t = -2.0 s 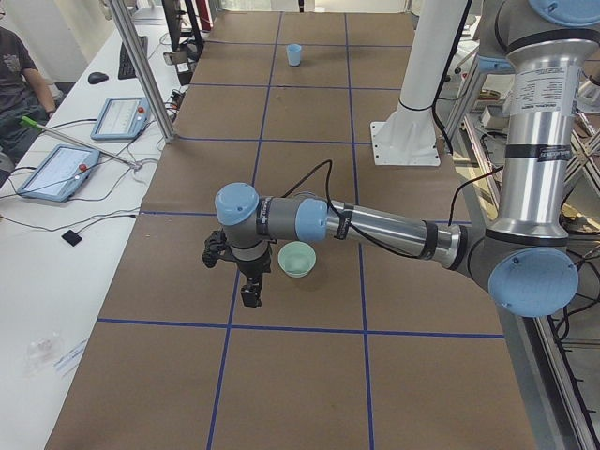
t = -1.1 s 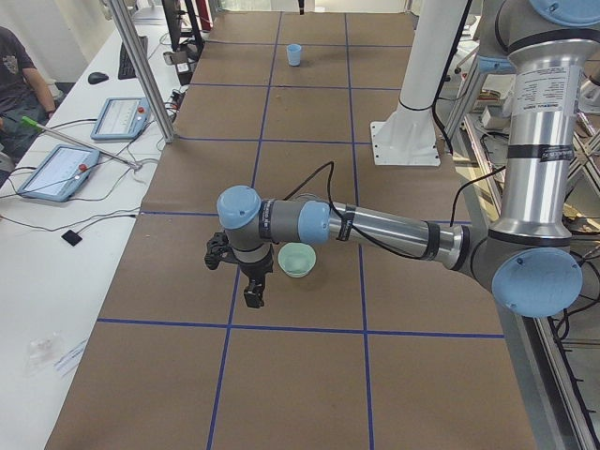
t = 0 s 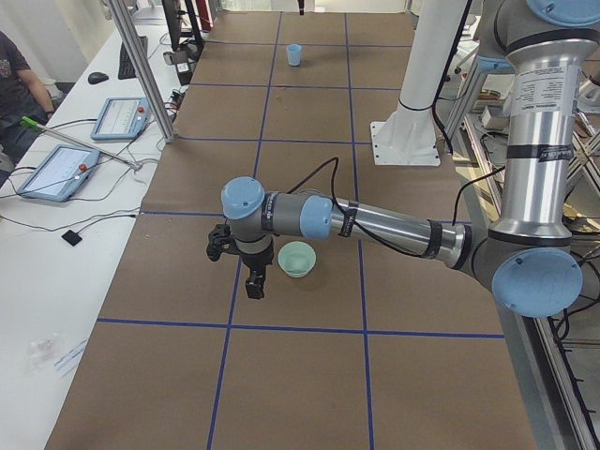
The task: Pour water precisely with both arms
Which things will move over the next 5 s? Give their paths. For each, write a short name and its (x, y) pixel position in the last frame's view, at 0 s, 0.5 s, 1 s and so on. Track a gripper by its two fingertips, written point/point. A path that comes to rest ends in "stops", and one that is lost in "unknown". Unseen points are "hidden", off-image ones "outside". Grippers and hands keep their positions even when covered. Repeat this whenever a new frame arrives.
light green bowl: (296, 259) (296, 259) (296, 259) (296, 259) (297, 259) (296, 236) (295, 193) (294, 149) (299, 134) (305, 131) (305, 133)
robot's left gripper: (260, 296)/(268, 265) (271, 283)/(277, 256) (285, 281)/(290, 256) (288, 288)/(293, 263) (290, 285)/(293, 271) (291, 259)/(292, 258) (279, 202)/(279, 202) (295, 157)/(294, 156) (303, 139)/(303, 138) (307, 140)/(307, 140) (308, 141)/(308, 141)

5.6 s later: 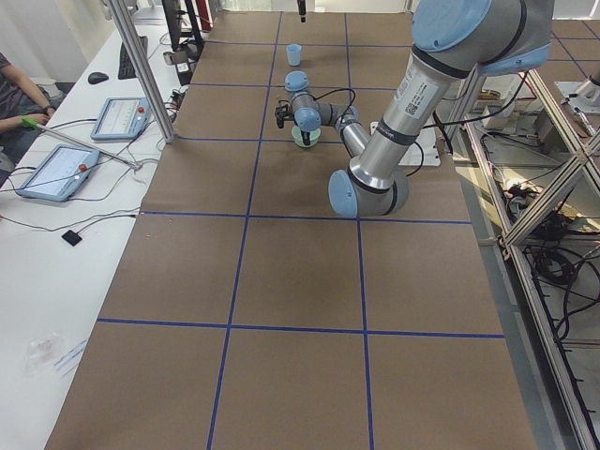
robot's left gripper: (308, 144)/(307, 136) (304, 140)/(303, 123) (302, 140)/(300, 122) stops
robot's right gripper: (304, 23)/(302, 16) (303, 32)/(299, 25) (305, 42)/(299, 35) (306, 45)/(299, 39) (306, 45)/(299, 39) (307, 49)/(298, 42) (306, 53)/(298, 46) (305, 56)/(296, 49) (303, 58)/(295, 51) stops

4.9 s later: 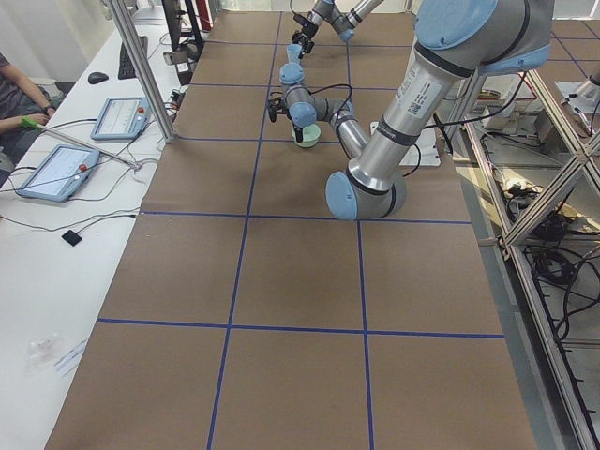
light blue cup: (294, 54) (294, 54) (293, 54) (292, 55) (288, 60) (287, 67) (296, 83) (304, 98) (308, 108) stops
robot's left gripper: (299, 142)/(297, 124) (299, 142)/(297, 124) (299, 142)/(297, 124) (297, 141)/(295, 123) (280, 142)/(277, 124) (257, 176)/(257, 155) (242, 202)/(244, 180) (239, 207)/(241, 184) stops
robot's right gripper: (300, 59)/(292, 52) (299, 59)/(291, 52) (298, 60)/(290, 54) (295, 59)/(289, 54) (289, 59)/(283, 53) (294, 74)/(286, 68) (313, 97)/(304, 89) (317, 111)/(307, 103) stops

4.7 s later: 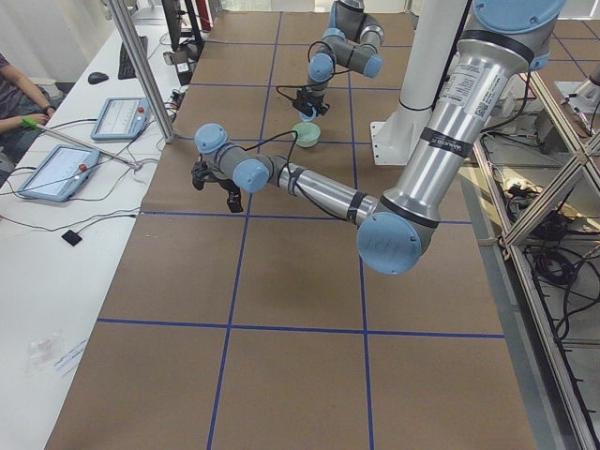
light blue cup: (307, 112) (307, 109) (307, 107) (307, 107) (307, 105) (306, 104) (301, 93) (292, 72) (292, 61) (292, 50) (293, 49)
robot's left gripper: (240, 210)/(242, 187) (241, 211)/(243, 188) (242, 212)/(244, 189) (242, 211)/(244, 188) (243, 211)/(245, 187) (244, 210)/(245, 187) (244, 208)/(246, 184) (244, 205)/(246, 182) (245, 202)/(246, 179) (245, 198)/(246, 174) (246, 194)/(247, 170)
robot's right gripper: (318, 115)/(306, 107) (318, 114)/(305, 107) (319, 112)/(305, 105) (318, 109)/(305, 103) (319, 109)/(305, 103) (319, 110)/(305, 103) (312, 97)/(301, 89) (298, 75)/(289, 69) (295, 56)/(288, 51) (296, 52)/(289, 48) (295, 51)/(288, 46)

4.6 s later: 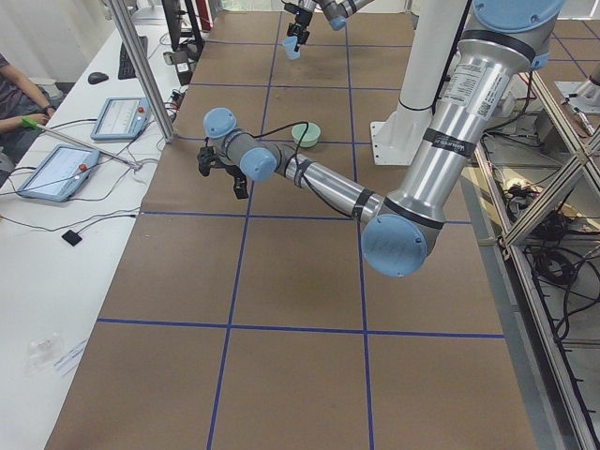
robot's left gripper: (245, 197)/(246, 173) (246, 194)/(247, 170) (246, 192)/(247, 169) (246, 192)/(247, 169) (246, 193)/(247, 169) (246, 193)/(247, 169) (246, 193)/(247, 169) (246, 192)/(247, 169) (246, 191)/(247, 168) (265, 175)/(264, 153) (295, 156)/(295, 139)
robot's right gripper: (296, 52)/(289, 48) (296, 50)/(289, 46) (298, 52)/(290, 47) (301, 57)/(293, 52) (303, 59)/(295, 54) (306, 59)/(295, 53) (307, 58)/(296, 51) (315, 52)/(304, 45) (318, 42)/(308, 36) (305, 30)/(299, 24) (292, 27)/(288, 20)

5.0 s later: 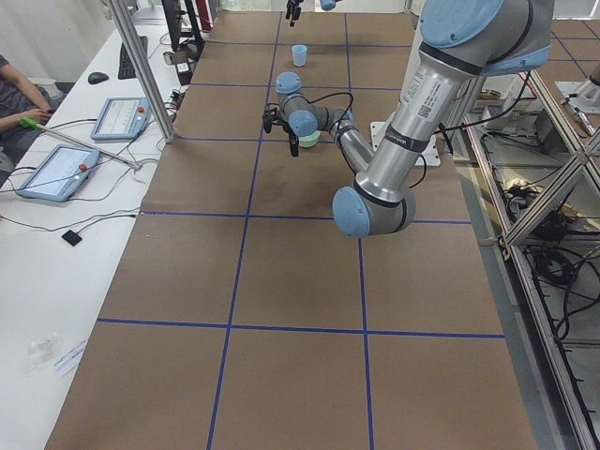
light green bowl: (306, 135) (306, 135) (306, 135) (307, 135) (301, 166) (295, 199) (290, 231) (290, 252) (288, 261) stops
robot's left gripper: (296, 156)/(295, 138) (304, 150)/(304, 134) (307, 150)/(307, 135) (308, 145)/(308, 143) (295, 140)/(295, 140) (284, 180)/(284, 179) (284, 245)/(284, 245) (284, 270)/(285, 270) (283, 272)/(284, 269) (273, 273)/(281, 252) (247, 296)/(258, 267)
robot's right gripper: (292, 27)/(288, 20) (291, 20)/(287, 12) (292, 15)/(288, 7) (293, 14)/(288, 6) (291, 13)/(287, 5) (289, 13)/(285, 5) (289, 13)/(286, 6) (290, 13)/(286, 6) (291, 13)/(287, 6) (292, 14)/(288, 7) (298, 15)/(295, 8)

